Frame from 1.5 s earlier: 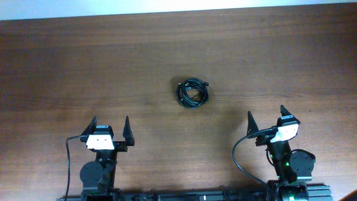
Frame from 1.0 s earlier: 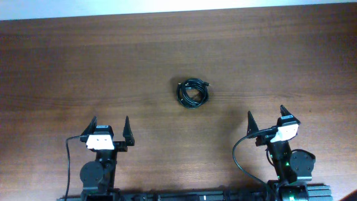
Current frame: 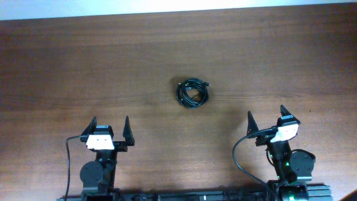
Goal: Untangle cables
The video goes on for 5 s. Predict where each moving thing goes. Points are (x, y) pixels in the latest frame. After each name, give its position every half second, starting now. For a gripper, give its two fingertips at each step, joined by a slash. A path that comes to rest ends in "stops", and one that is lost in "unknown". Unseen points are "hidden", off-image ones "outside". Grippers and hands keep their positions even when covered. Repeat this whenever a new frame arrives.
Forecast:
black cable with gold plugs: (192, 93) (192, 93) (192, 93) (192, 93) (192, 93) (192, 93) (192, 93) (192, 93) (194, 70) (197, 56) (200, 43)
black cable with silver plugs: (193, 93) (193, 93) (193, 93) (193, 93) (193, 93) (193, 93) (193, 93) (193, 93) (194, 74) (200, 69) (205, 66)
thin black cable with small plugs: (193, 94) (193, 94) (193, 94) (193, 94) (193, 94) (193, 94) (193, 94) (193, 94) (193, 75) (196, 71) (197, 68)
robot's left gripper: (97, 117)/(127, 117) (97, 117)/(127, 117) (66, 114)/(106, 108) (98, 41)/(130, 55) (140, 49)/(159, 51) (168, 76)/(182, 74) (180, 84)/(191, 84) (181, 89)/(188, 89) (191, 60)/(191, 60) (189, 45)/(189, 45) (188, 34)/(188, 34)
robot's right gripper: (250, 112)/(279, 106) (253, 109)/(282, 104) (267, 103)/(307, 93) (225, 64)/(237, 56) (202, 76)/(223, 78) (207, 72)/(227, 80) (210, 72)/(230, 80) (210, 71)/(230, 79) (207, 71)/(226, 79) (212, 68)/(212, 68) (215, 59)/(230, 69)

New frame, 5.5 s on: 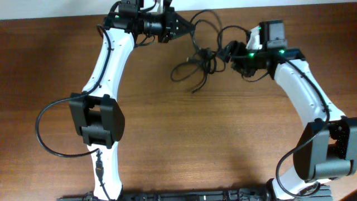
black cable with gold plugs: (203, 37) (211, 32) (172, 27) (184, 27) (195, 27) (193, 26) (197, 28) (187, 25) (175, 25) (157, 21) (164, 22)
black cable with silver plugs: (202, 65) (203, 75) (171, 59) (182, 61) (193, 63) (191, 63) (205, 63) (209, 63) (206, 63) (200, 68) (193, 78)
thin black cable with small plugs: (192, 68) (190, 73) (160, 64) (170, 65) (180, 66) (180, 72) (196, 76) (203, 75) (202, 71) (186, 66) (165, 67)
robot's left gripper: (194, 26)/(194, 26) (205, 17)/(205, 17) outside outside outside outside outside outside outside outside outside
robot's right gripper: (217, 55)/(230, 65) (203, 57)/(216, 63) (209, 61)/(224, 67) (187, 50)/(199, 59) (195, 44)/(202, 51) (196, 49)/(201, 53) (221, 71)/(221, 71) (234, 74)/(234, 74) (234, 75)/(234, 75) (212, 67)/(216, 68) (192, 61)/(208, 63)

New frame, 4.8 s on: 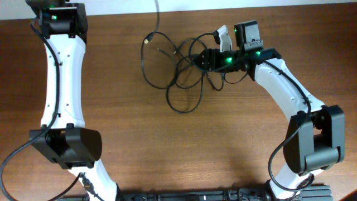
black cable with gold plugs: (155, 21) (178, 23) (20, 32) (51, 35) (51, 35) (51, 35) (56, 39) (56, 25) (53, 34) (50, 42) (49, 40)
thin black cable with small plugs: (166, 64) (164, 71) stops
robot's left gripper: outside outside outside (43, 42)/(51, 28) (62, 41)/(81, 22) outside/(28, 34) (33, 27)/(33, 27) (27, 4)/(27, 4) (21, 63)/(30, 42) (28, 68)/(41, 50) (27, 37)/(26, 35)
robot's right gripper: (193, 62)/(205, 63) (193, 57)/(210, 59) (195, 61)/(212, 64) (196, 63)/(214, 66) (201, 60)/(222, 63) stops

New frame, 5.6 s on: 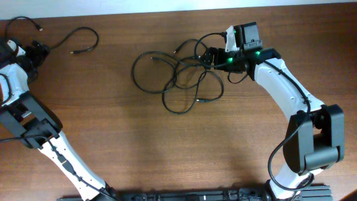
black cable with gold plugs: (47, 39) (47, 39) (47, 39) (38, 38) (42, 37) stops
black cable with silver plugs: (193, 80) (193, 80) (193, 80) (193, 80) (193, 80) (193, 80) (193, 80) (193, 80) (193, 80) (192, 80) (191, 47)
robot's left gripper: (36, 63)/(47, 46) (61, 33)/(85, 25) (87, 44)/(98, 48) (75, 22)/(75, 22) (86, 36)/(99, 23) (89, 47)/(107, 33) (139, 51)/(158, 46) (133, 26)/(159, 31) (132, 26)/(157, 30) (132, 26)/(157, 31) (136, 26)/(161, 31)
robot's right gripper: (201, 60)/(223, 63) (201, 60)/(223, 63) (201, 60)/(223, 63) (201, 60)/(223, 63) (201, 60)/(223, 63) (201, 60)/(223, 63) (201, 59)/(222, 62) (198, 71)/(210, 74) (192, 88)/(197, 90) (194, 93)/(196, 94) (197, 16)/(197, 16)

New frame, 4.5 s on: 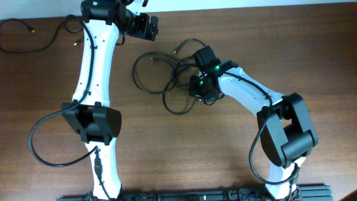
black cable with silver plugs: (192, 80) (191, 47) (237, 49) (254, 62) (239, 51) (238, 50) (213, 44) (194, 39) (185, 35) (179, 33) (183, 35)
thin black cable with small plugs: (164, 72) (163, 67) (201, 69) (231, 86) (216, 79) (215, 78) (199, 82) (190, 84) (192, 82) stops
robot's left gripper: (132, 26)/(157, 31) (136, 26)/(161, 31) (123, 28)/(148, 24) (170, 20)/(182, 33) (232, 8)/(228, 39) (229, 5)/(229, 5) outside outside outside outside outside
robot's right gripper: (194, 93)/(196, 94) (197, 16)/(197, 16) outside outside outside outside (206, 14)/(227, 1) (196, 9)/outside outside outside outside

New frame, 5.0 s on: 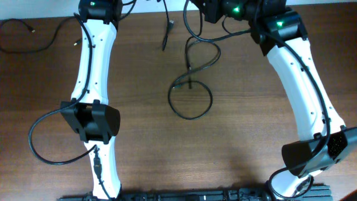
black cable with silver plugs: (183, 35) (180, 36) (177, 37) (176, 37) (134, 44) (73, 86) (65, 94) (56, 103) (50, 108) (53, 107) (56, 106)
robot's left gripper: outside outside outside outside outside (15, 66)/(15, 66) outside (5, 103)/(11, 90) (19, 102)/(19, 102) (27, 87)/(30, 77) (36, 69)/(48, 51)
robot's right gripper: outside outside outside outside (192, 7)/(205, 4) stops

